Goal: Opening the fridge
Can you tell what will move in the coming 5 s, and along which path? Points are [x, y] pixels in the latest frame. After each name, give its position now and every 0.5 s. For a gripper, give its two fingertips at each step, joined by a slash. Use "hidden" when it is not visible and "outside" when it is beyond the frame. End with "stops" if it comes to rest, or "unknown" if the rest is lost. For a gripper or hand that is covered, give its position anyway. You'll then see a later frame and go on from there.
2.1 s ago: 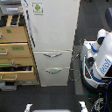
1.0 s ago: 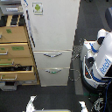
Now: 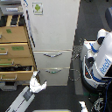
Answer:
robot's right gripper: [39, 73]/[45, 80] [38, 64]/[45, 70] [37, 61]/[44, 65] [37, 56]/[44, 60] [36, 45]/[43, 48] [34, 39]/[42, 41] [30, 36]/[38, 38] [27, 32]/[35, 35] [27, 30]/[34, 33] [29, 32]/[34, 34] [30, 34]/[34, 35]

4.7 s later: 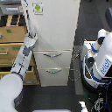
white fridge door: [52, 24] [52, 24] [52, 24] [52, 24] [51, 26] [50, 29] [51, 32] [53, 34] [57, 37] [60, 40] [63, 42]
robot's right gripper: [30, 33]/[34, 34] [30, 34]/[33, 34] [30, 34]/[32, 34] [30, 34]/[32, 34] [30, 37]/[32, 38] [31, 49]/[33, 50] [25, 49]/[25, 49] [20, 49]/[21, 50] [10, 69]/[14, 75] [11, 76]/[17, 82] [20, 72]/[27, 76]

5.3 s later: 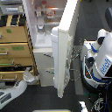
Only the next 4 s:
white fridge door: [65, 43] [67, 44] [73, 45] [81, 45] [89, 43] [96, 36] [97, 31] stops
robot's right gripper: [30, 67]/[36, 72] [51, 58]/[57, 66] [61, 53]/[66, 63] [67, 50]/[72, 62] [77, 51]/[82, 63] [104, 63]/[109, 76] outside [89, 81]/[91, 93] [63, 88]/[66, 99]

